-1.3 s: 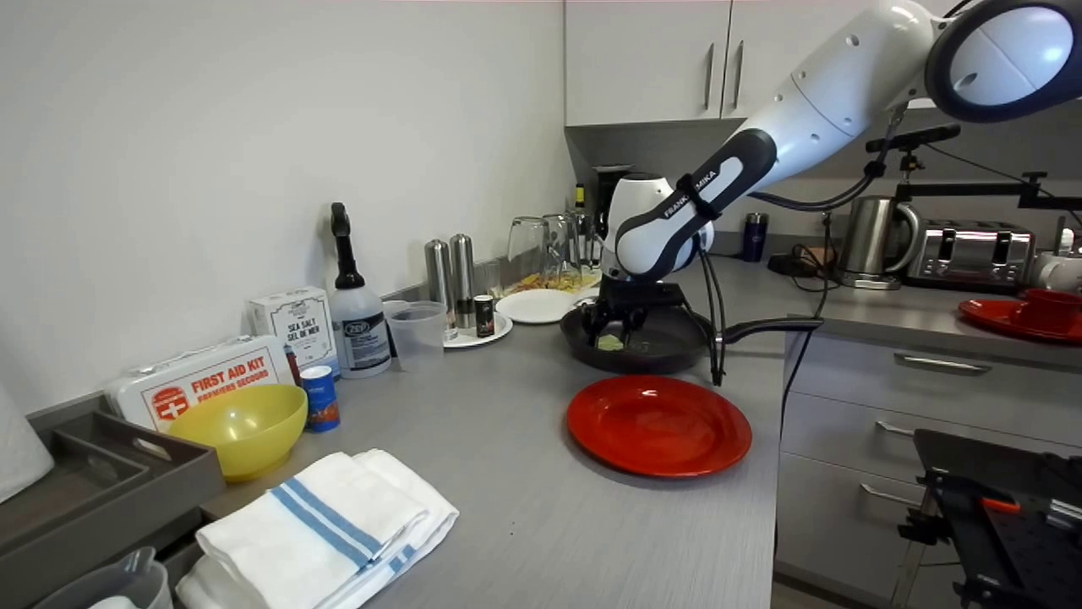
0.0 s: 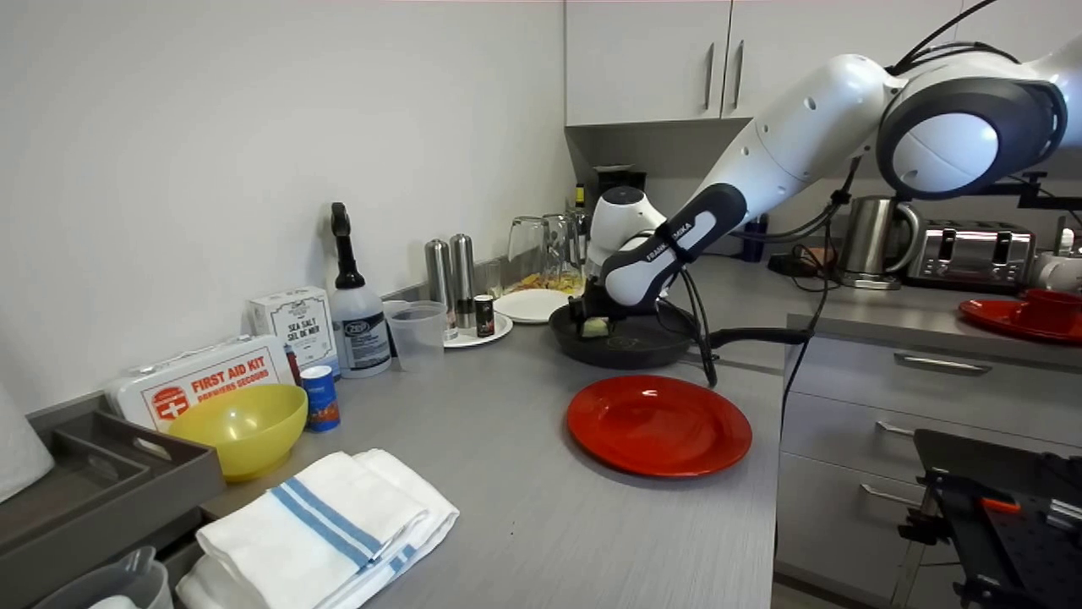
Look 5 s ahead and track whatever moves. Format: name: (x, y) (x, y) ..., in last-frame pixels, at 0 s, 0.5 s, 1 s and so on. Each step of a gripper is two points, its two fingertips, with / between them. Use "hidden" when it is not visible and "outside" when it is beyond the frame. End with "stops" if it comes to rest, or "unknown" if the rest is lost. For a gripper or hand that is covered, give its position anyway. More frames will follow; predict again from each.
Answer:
yellow-green sponge: (595, 326) (621, 330) (647, 334) (667, 337) (660, 339) (649, 335) (638, 331) (630, 331) (629, 338) (639, 346) (653, 343)
gripper: (607, 332)/(582, 333) (652, 331)/(626, 335) (681, 331)/(656, 336) (679, 343)/(654, 349) (672, 360)/(648, 366) (661, 351)/(640, 359) (636, 333)/(615, 340) (639, 330)/(616, 335) (639, 342)/(617, 347) (647, 354)/(626, 357) (667, 348)/(648, 357)

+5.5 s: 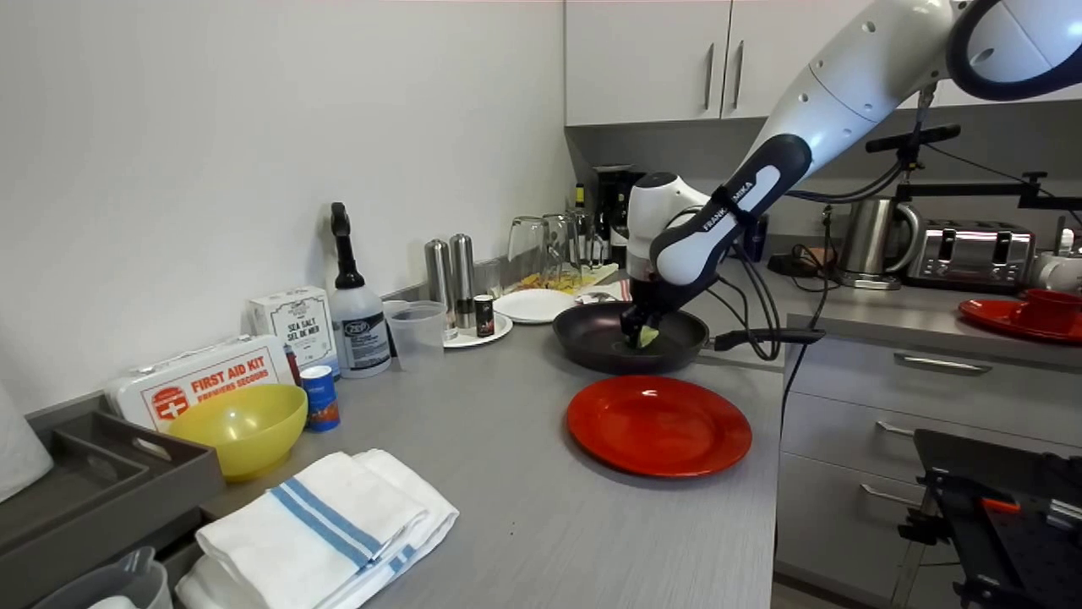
yellow-green sponge: (646, 335) (628, 340) (621, 344) (627, 342) (640, 337) (653, 333) (643, 336) (627, 341) (619, 337) (620, 333) (630, 335)
black frying pan: (639, 337) (639, 337) (639, 337) (646, 334) (656, 331) (667, 327) (661, 329) (652, 332) stops
gripper: (653, 332)/(635, 345) (639, 341)/(617, 350) (628, 351)/(605, 357) (639, 351)/(618, 359) (664, 340)/(644, 351) (667, 334)/(647, 346) (652, 341)/(632, 353) (637, 351)/(616, 362) (627, 345)/(601, 349) (638, 333)/(612, 334) (655, 331)/(629, 332)

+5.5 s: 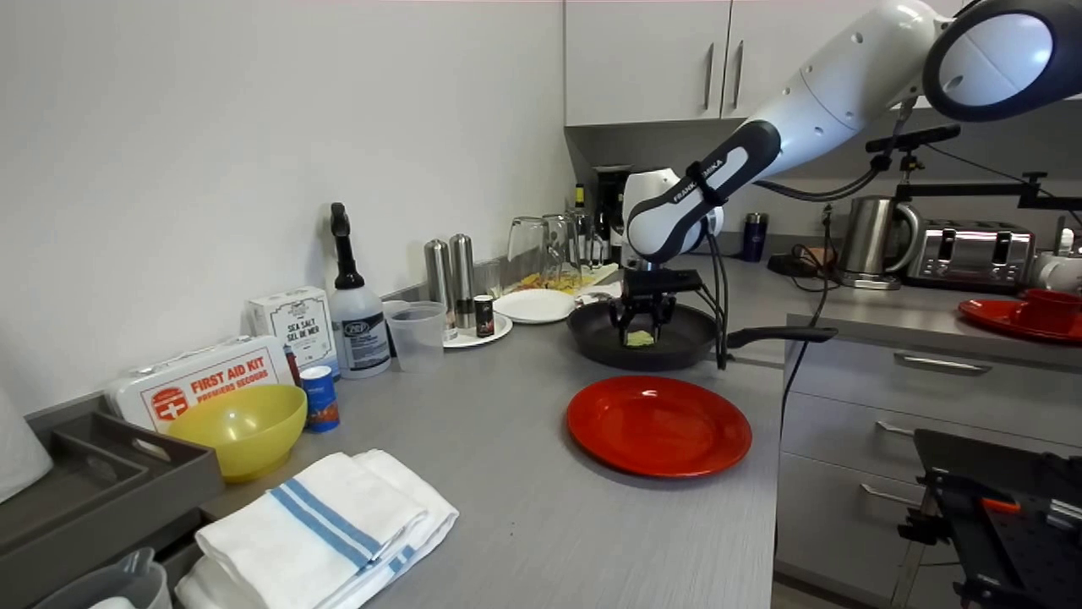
yellow-green sponge: (639, 337) (643, 342) (656, 336) (660, 333) (655, 336) (650, 338) (653, 333) (657, 328) (661, 323) (661, 323) (649, 330)
gripper: (653, 341)/(627, 344) (657, 353)/(630, 358) (669, 341)/(643, 347) (683, 327)/(657, 332) (684, 328)/(658, 331) (665, 343)/(637, 345) (650, 349)/(626, 354) (656, 337)/(639, 348) (670, 319)/(655, 332) (671, 324)/(653, 332) (661, 333)/(642, 335)

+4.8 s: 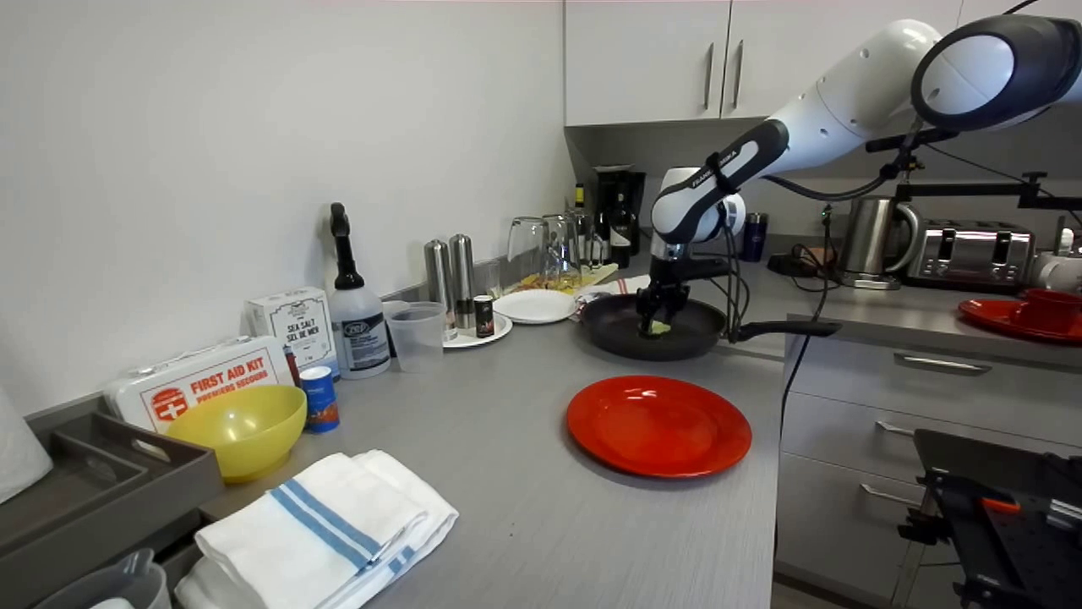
yellow-green sponge: (658, 326) (635, 336) (634, 339) (651, 333) (672, 326) (680, 323) (663, 323) (649, 323) (650, 322) (656, 321) (673, 319)
gripper: (667, 329)/(649, 333) (644, 344)/(627, 344) (636, 352)/(621, 353) (659, 339)/(643, 342) (681, 331)/(664, 333) (696, 326)/(677, 329) (691, 322)/(670, 325) (652, 329)/(630, 333) (645, 331)/(623, 336) (674, 323)/(651, 327) (690, 322)/(666, 323)

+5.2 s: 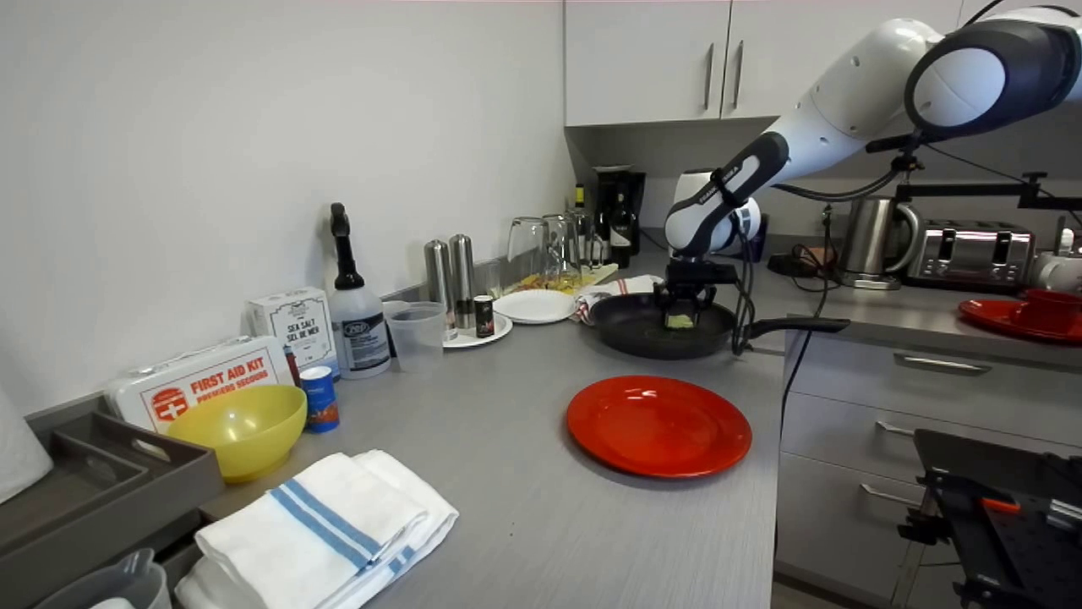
yellow-green sponge: (680, 318) (678, 328) (675, 333) (648, 333) (617, 332) (614, 326) (624, 318) (644, 313) (673, 316) (694, 327) (688, 333)
gripper: (693, 324)/(668, 324) (689, 332)/(666, 335) (683, 340)/(664, 347) (655, 341)/(638, 350) (620, 340)/(603, 349) (622, 329)/(602, 336) (637, 321)/(615, 326) (656, 316)/(634, 320) (685, 319)/(662, 323) (708, 330)/(684, 334) (700, 342)/(676, 348)

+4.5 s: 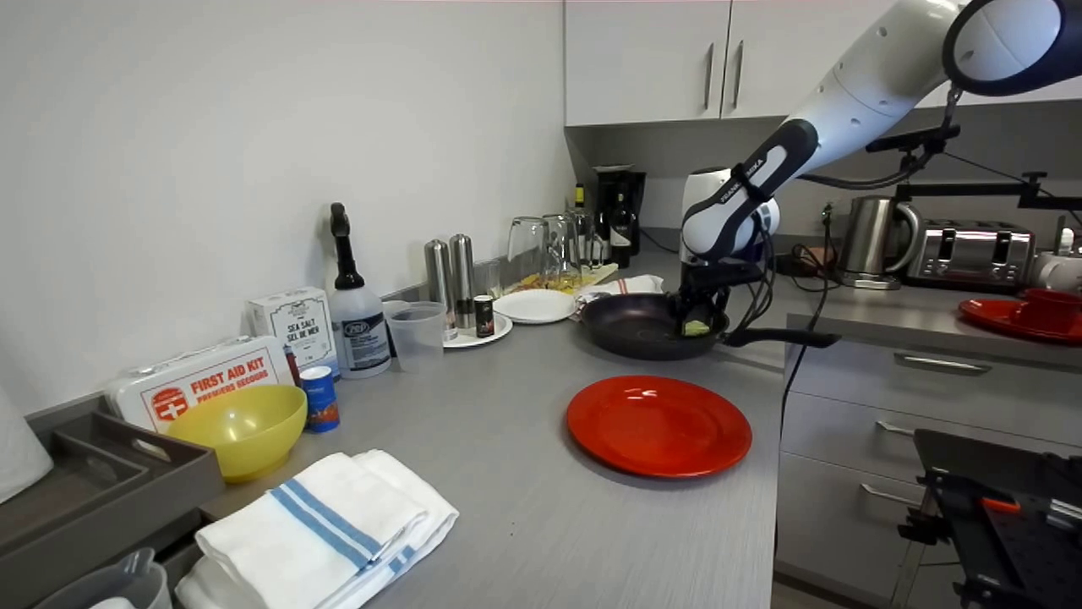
yellow-green sponge: (695, 326) (688, 333) (666, 334) (645, 333) (627, 326) (619, 320) (641, 317) (668, 320) stops
gripper: (707, 329)/(683, 333) (701, 341)/(678, 347) (674, 350)/(652, 358) (655, 339)/(633, 346) (638, 329)/(614, 333) (628, 325)/(604, 328) (654, 321)/(630, 325) (691, 320)/(667, 326) (661, 339)/(636, 342) (643, 348)/(618, 351) (676, 326)/(652, 331)

